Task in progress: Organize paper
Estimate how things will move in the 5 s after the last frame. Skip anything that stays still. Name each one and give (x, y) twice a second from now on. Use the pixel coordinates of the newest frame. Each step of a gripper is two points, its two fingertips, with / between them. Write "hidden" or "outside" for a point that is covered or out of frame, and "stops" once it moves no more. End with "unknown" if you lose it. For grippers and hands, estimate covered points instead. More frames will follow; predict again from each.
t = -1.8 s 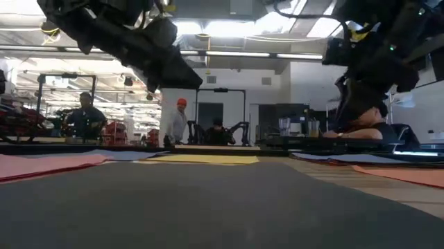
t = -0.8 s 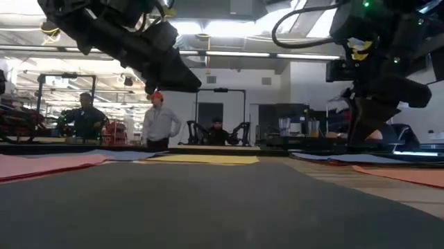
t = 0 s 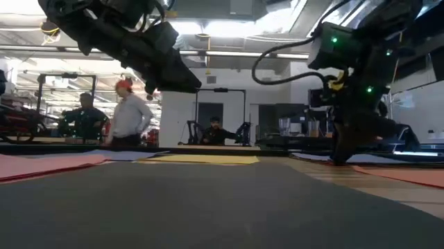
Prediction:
purple paper sheet: (347, 158) (347, 158) (347, 158) (347, 158) (347, 152) (345, 157) (344, 156) (342, 156) (338, 151) (328, 143) (318, 137)
left gripper: (201, 85)/(198, 92) (201, 86)/(197, 93) (200, 86)/(196, 94) (199, 88)/(194, 95) (198, 90)/(193, 98) (203, 82)/(198, 89) (204, 80)/(199, 87) (205, 78)/(200, 85) (211, 73)/(206, 80) (231, 78)/(227, 85) (264, 95)/(260, 100)
right gripper: (333, 161)/(340, 165) (333, 161)/(339, 164) (332, 160)/(338, 163) (332, 160)/(338, 163) (327, 156)/(332, 158) (316, 138)/(321, 140) (316, 148)/(321, 150) (316, 159)/(322, 161) (304, 143)/(309, 145) (286, 116)/(291, 118) (274, 101)/(278, 103)

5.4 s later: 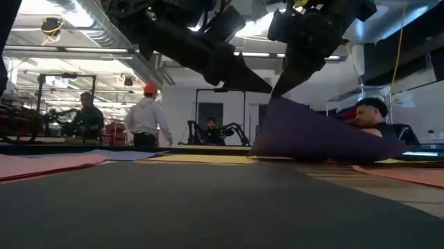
purple paper sheet: (314, 135) (311, 134) (311, 133) (295, 131) (253, 128) (197, 120) (161, 116) (134, 115) (114, 119) (117, 124) (133, 126)
left gripper: (273, 88)/(270, 93) (274, 93)/(272, 99) (274, 95)/(271, 101) (250, 93)/(247, 99) (205, 87)/(201, 93) (154, 82)/(150, 87) (119, 78)/(115, 83) (93, 79)/(89, 84) (79, 84)/(75, 90) (77, 93)/(73, 98) (77, 100)/(73, 105)
right gripper: (271, 98)/(275, 99) (267, 95)/(272, 96) (265, 89)/(270, 91) (272, 75)/(276, 78) (281, 65)/(286, 67) (283, 66)/(287, 68) (283, 66)/(287, 68) (283, 66)/(287, 68) (283, 66)/(288, 68) (274, 81)/(278, 83) (257, 107)/(262, 109)

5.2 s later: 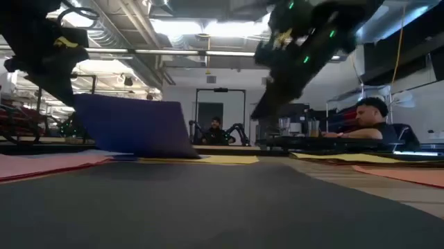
purple paper sheet: (139, 127) (141, 127) (126, 143) (156, 158) (156, 158) (156, 158) (156, 158) (156, 158) (153, 158) (149, 157) (144, 157)
stack of yellow paper: (205, 159) (205, 159) (205, 159) (209, 159) (225, 160) stops
left gripper: (78, 103)/(74, 108) (78, 103)/(74, 108) (86, 103)/(75, 107) (110, 75)/(99, 81) (140, 108)/(135, 110) (177, 133)/(173, 136) (170, 145)/(166, 146) (178, 142)/(175, 144) (173, 155)/(170, 156) (173, 153)/(169, 153) (174, 150)/(170, 151)
right gripper: (250, 118)/(255, 120) (240, 158)/(245, 160) (241, 158)/(246, 160) (245, 159)/(250, 161) (263, 160)/(268, 162) stops

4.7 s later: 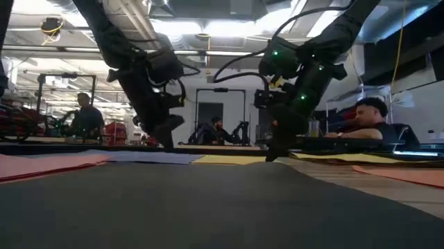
purple paper sheet: (148, 157) (142, 156) (136, 156) (130, 155) (125, 155) (119, 155) (117, 155) (115, 154) (113, 154) (108, 154) (105, 154)
left gripper: (173, 151)/(169, 152) (175, 149)/(171, 150) (177, 146)/(174, 147) (173, 147)/(170, 148) (165, 151)/(161, 152) (157, 155)/(153, 156) (160, 154)/(156, 155) (164, 153)/(159, 154) (168, 152)/(162, 153) (161, 154)/(157, 155) (157, 155)/(153, 155)

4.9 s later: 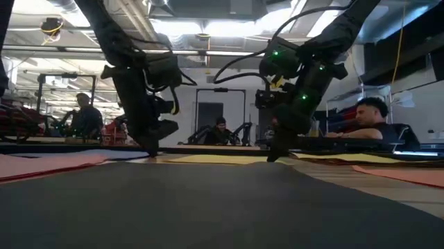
left gripper: (156, 156)/(152, 156) (162, 151)/(157, 152) (161, 151)/(157, 151) (160, 146)/(156, 147) (172, 129)/(168, 130) (183, 111)/(179, 113) (192, 97)/(188, 100) (189, 101)/(185, 104) stops
right gripper: (266, 160)/(272, 163) (266, 160)/(272, 163) (266, 160)/(272, 163) (271, 159)/(276, 162) (292, 155)/(299, 156) (314, 150)/(321, 151) (331, 147)/(338, 149) (329, 155)/(336, 158) (330, 156)/(336, 160) (330, 149)/(336, 151) (330, 152)/(339, 154)

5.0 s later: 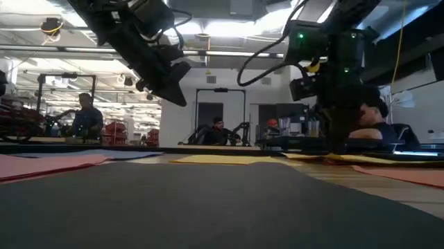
yellow paper sheet: (343, 158) (344, 158) (329, 155) (307, 151) (300, 159) (300, 159) (300, 159) (300, 159) (300, 159) (282, 159) (279, 159)
stack of yellow paper: (230, 160) (230, 160) (230, 160) (230, 160) (230, 160) (230, 160) (230, 160) (230, 160) (230, 160) (222, 159) (221, 159)
left gripper: (187, 104)/(183, 107) (187, 104)/(183, 107) (187, 104)/(183, 106) (187, 103)/(184, 106) (187, 104)/(183, 107) (185, 106)/(181, 109) (183, 107)/(180, 110) (178, 128)/(174, 131) (178, 152)/(174, 153) (179, 156)/(175, 157) (180, 156)/(176, 157)
right gripper: (330, 152)/(339, 154) (330, 157)/(336, 160) (301, 144)/(306, 146) (259, 130)/(264, 132) (221, 121)/(225, 123) (273, 142)/(278, 143) (273, 151)/(284, 152) (285, 153)/(293, 154) (298, 160)/(302, 162) (279, 159)/(284, 161) (286, 151)/(291, 152)

